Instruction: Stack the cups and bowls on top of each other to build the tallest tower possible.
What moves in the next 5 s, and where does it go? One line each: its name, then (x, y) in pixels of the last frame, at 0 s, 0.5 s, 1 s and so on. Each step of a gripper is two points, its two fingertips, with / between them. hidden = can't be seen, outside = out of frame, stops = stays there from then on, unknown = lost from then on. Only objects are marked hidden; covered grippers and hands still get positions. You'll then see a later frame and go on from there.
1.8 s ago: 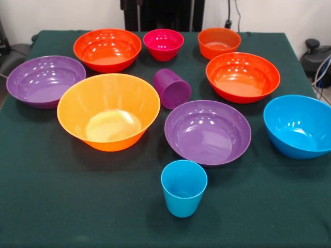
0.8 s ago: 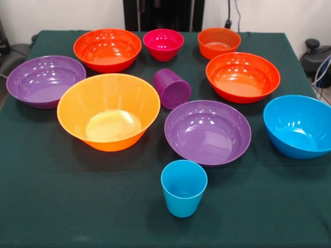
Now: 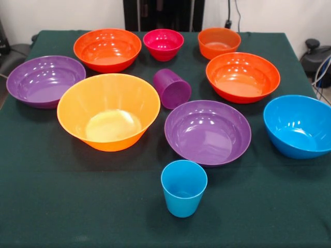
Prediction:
small pink bowl: (163, 45) (163, 45) (163, 45) (163, 45) (163, 45) (163, 45) (163, 45) (158, 44) (155, 44) stops
gripper: (160, 10)/(149, 14) (162, 15)/(151, 20) (163, 23)/(152, 27) (163, 31)/(152, 36) (166, 32)/(155, 37) (167, 38)/(157, 43) (168, 44)/(157, 50) (162, 43)/(151, 49) (158, 40)/(147, 45) (157, 39)/(146, 43) (164, 41)/(153, 46)

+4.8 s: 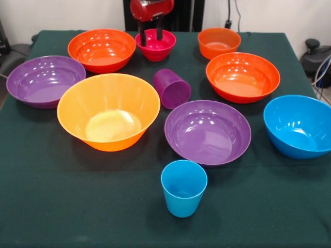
gripper: (160, 40)/(149, 44) (169, 41)/(157, 46) (170, 39)/(158, 44) (172, 42)/(161, 47) (176, 49)/(165, 55) (175, 52)/(163, 58) (171, 49)/(158, 55) (174, 46)/(162, 53) (172, 48)/(159, 55) (171, 55)/(159, 62) (165, 57)/(153, 63)

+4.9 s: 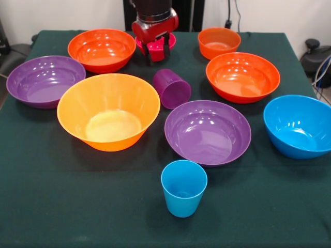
small pink bowl: (155, 45) (155, 45) (155, 45) (155, 44) (152, 40) (151, 39) stops
gripper: (166, 57)/(154, 63) (150, 55)/(137, 61) (153, 55)/(140, 61) (168, 55)/(157, 62) (162, 43)/(150, 49) (158, 40)/(146, 46) (160, 40)/(149, 46) (164, 40)/(152, 47) (170, 41)/(160, 49) (174, 41)/(164, 49) (169, 36)/(158, 44)

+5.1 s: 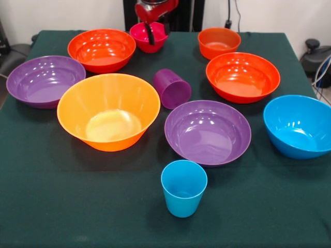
gripper: (169, 35)/(158, 43) (151, 26)/(139, 32) (144, 26)/(132, 33) (160, 31)/(151, 39) (176, 32)/(168, 41) (183, 33)/(175, 42) (200, 32)/(195, 42) (210, 20)/(207, 30) (204, 12)/(201, 22) (198, 14)/(193, 23) (194, 19)/(189, 29)

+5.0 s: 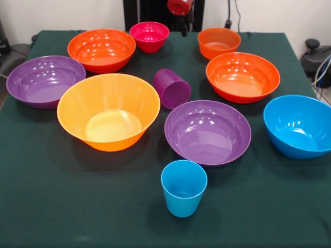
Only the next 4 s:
gripper: (193, 21)/(188, 31) (190, 29)/(186, 39) (181, 35)/(177, 46) (175, 41)/(172, 51) (172, 40)/(169, 50) (178, 32)/(175, 43) (186, 31)/(184, 42) (201, 31)/(200, 41) (223, 25)/(224, 36)

